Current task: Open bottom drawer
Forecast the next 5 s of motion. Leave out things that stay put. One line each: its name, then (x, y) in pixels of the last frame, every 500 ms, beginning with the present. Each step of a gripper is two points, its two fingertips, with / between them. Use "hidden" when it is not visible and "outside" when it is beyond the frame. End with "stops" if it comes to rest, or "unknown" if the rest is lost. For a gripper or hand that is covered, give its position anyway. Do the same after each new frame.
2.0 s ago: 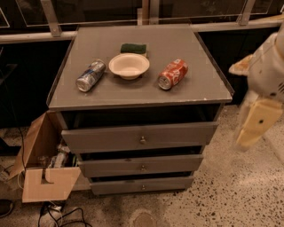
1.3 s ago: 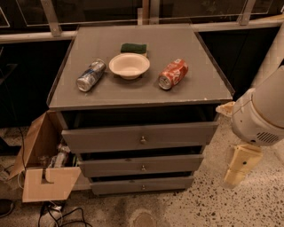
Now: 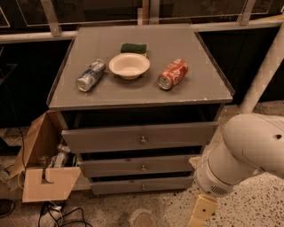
robot gripper with yellow fingers: (189, 160)/(190, 225) (189, 167)/(186, 225) (191, 173)/(184, 224) (188, 178)/(179, 225) (186, 183)/(174, 225) (185, 187)/(170, 225) (184, 190)/(168, 225) (184, 192)/(167, 225) (183, 194)/(165, 225) (181, 194)/(162, 224) (178, 189)/(159, 219)

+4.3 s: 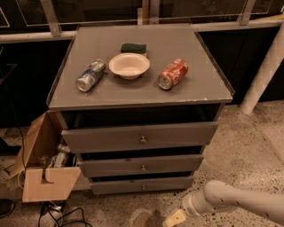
robot gripper with yellow fingers: (182, 195)/(163, 225) (179, 190)/(160, 221) (175, 186)/(158, 215) (173, 184)/(155, 212) (171, 180)/(151, 205) (169, 177)/(148, 200) (170, 175)/(147, 196) (169, 175)/(146, 197) (168, 176)/(146, 199) (168, 176)/(146, 199) (168, 179)/(146, 202)

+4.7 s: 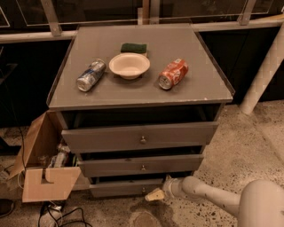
gray bottom drawer: (142, 185) (142, 188) (142, 189) (142, 189) (142, 190) (142, 190) (142, 190) (142, 190) (142, 192) (142, 194) (142, 197)
robot gripper with yellow fingers: (167, 176)/(146, 199) (168, 181)/(147, 203) (170, 183)/(149, 206) (172, 185)/(152, 208) (174, 187)/(154, 211) (173, 184)/(153, 206) (171, 180)/(151, 202) (170, 180)/(151, 201) (171, 184)/(152, 205) (173, 188)/(154, 210) (176, 194)/(156, 215)

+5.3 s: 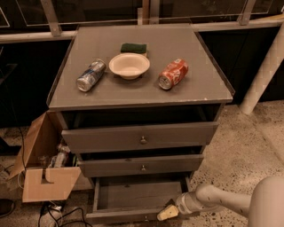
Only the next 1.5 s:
gray bottom drawer: (142, 200) (143, 204) (143, 207) (143, 210)
robot gripper with yellow fingers: (177, 197)/(158, 218) (181, 202)/(161, 221) (185, 207)/(164, 225) (187, 210)/(166, 225)

